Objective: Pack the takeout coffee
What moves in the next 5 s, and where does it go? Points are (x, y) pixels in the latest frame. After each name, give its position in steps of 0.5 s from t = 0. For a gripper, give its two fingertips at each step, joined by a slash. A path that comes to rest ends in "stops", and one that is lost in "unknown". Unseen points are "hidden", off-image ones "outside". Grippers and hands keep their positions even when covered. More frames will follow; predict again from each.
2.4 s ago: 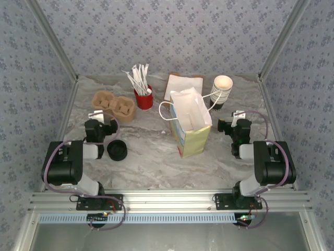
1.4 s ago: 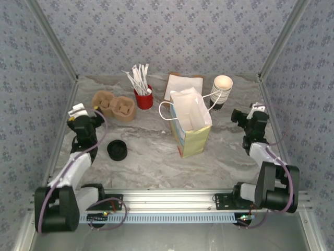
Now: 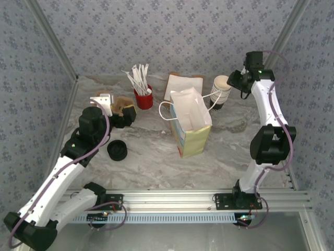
green paper cup: (222, 86) (221, 86) (220, 85) (220, 85) (223, 79) (229, 65) (193, 94) (148, 134) (144, 143) stops
robot's left gripper: (112, 106)/(132, 106) (114, 105)/(133, 105) (114, 105)/(134, 105) (114, 105)/(133, 105) (114, 106)/(133, 106) (113, 108)/(132, 108) (98, 110)/(119, 109) (88, 119)/(111, 116) (89, 125)/(111, 122) (94, 126)/(115, 123) (99, 128)/(119, 125)
robot's right gripper: (231, 82)/(239, 86) (229, 83)/(232, 85) (230, 80)/(232, 81) (228, 83)/(231, 84) (231, 81)/(231, 81) (241, 63)/(241, 63) (217, 74)/(217, 74) (157, 126)/(158, 125) (148, 139)/(148, 139) (153, 135)/(154, 135) (153, 136)/(155, 135)

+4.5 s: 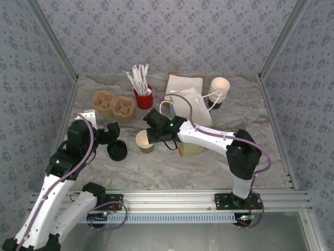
paper bag with white handles: (190, 122) (190, 122) (190, 122) (192, 122) (200, 120) (207, 118) stops
robot's left gripper: (94, 126)/(115, 123) (99, 128)/(119, 125) (99, 132)/(119, 128) (99, 133)/(119, 129) (100, 134)/(119, 131) (100, 137)/(119, 132) (101, 151)/(114, 143) (106, 153)/(114, 147) (108, 153)/(114, 148) (109, 152)/(114, 149) (110, 150)/(112, 149)
robot's right gripper: (153, 135)/(154, 135) (153, 136)/(155, 135) (149, 131)/(157, 130) (157, 125)/(166, 123) (170, 127)/(179, 126) (177, 128)/(186, 126) (161, 126)/(169, 125) (150, 127)/(158, 126) stops

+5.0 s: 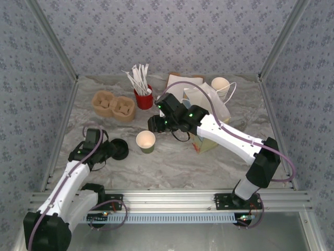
black plastic lid: (118, 148) (117, 133) (127, 119) (138, 113) (142, 113) (142, 112) (141, 111) (141, 111) (143, 109) (155, 109) (160, 111)
robot's left gripper: (110, 150)/(112, 149) (109, 143)/(110, 142) (114, 114)/(114, 114) (133, 111)/(133, 111) (136, 111)/(136, 111) (134, 109)/(135, 109) (134, 108)/(134, 108) (134, 108)/(134, 108) (132, 108)/(135, 109) (127, 108)/(137, 114) (139, 113)/(146, 124)
robot's right gripper: (151, 126)/(158, 125) (153, 122)/(160, 122) (156, 113)/(162, 112) (157, 113)/(162, 110) (154, 118)/(159, 114) (147, 120)/(154, 113) (145, 117)/(153, 112) (148, 113)/(152, 110) (153, 110)/(154, 109) (165, 107)/(166, 107) (176, 111)/(176, 111)

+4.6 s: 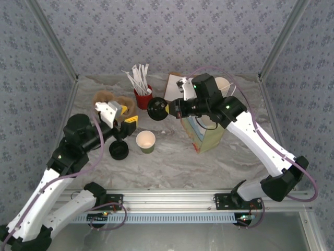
black plastic lid: (158, 109) (161, 111) (163, 114) (164, 116) (164, 116) (163, 117) (154, 124) (145, 132) (143, 136) stops
paper bag with white handles: (206, 118) (206, 118) (206, 118) (206, 118) (206, 118) (206, 118) (206, 118) (206, 118) (207, 117) (209, 116) (213, 116)
robot's left gripper: (127, 108)/(138, 117) (143, 115)/(149, 126) (154, 118)/(157, 129) (156, 117)/(158, 125) (158, 122)/(158, 124) (157, 122)/(157, 123) (145, 122)/(145, 123) (137, 131)/(137, 131) (138, 141)/(138, 140) (137, 138)/(137, 138) (137, 137)/(137, 137)
robot's right gripper: (168, 109)/(168, 109) (176, 112)/(176, 112) (176, 115)/(177, 115) (175, 117)/(176, 117) (175, 116)/(176, 116) (174, 111)/(179, 115) (177, 109)/(185, 111) (156, 123)/(163, 123) (150, 129)/(158, 130) (153, 129)/(162, 130) (172, 123)/(182, 124)

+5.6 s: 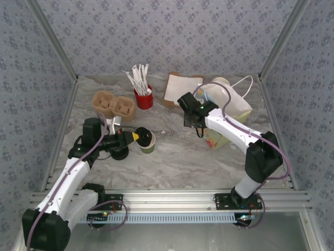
robot's left gripper: (137, 137)/(137, 137) (138, 138)/(138, 138) (137, 139)/(137, 139) (136, 140)/(137, 139) (135, 143)/(137, 140) (135, 143)/(137, 141) (135, 145)/(137, 142) (136, 145)/(138, 142) (137, 146)/(139, 143) (135, 143)/(139, 140) (138, 145)/(142, 142)
robot's right gripper: (190, 121)/(200, 122) (162, 122)/(171, 123) (151, 128)/(159, 130) (148, 130)/(157, 134) (148, 133)/(157, 136) (148, 134)/(157, 138) (147, 134)/(156, 137) (147, 135)/(155, 138) (148, 136)/(157, 140) stops

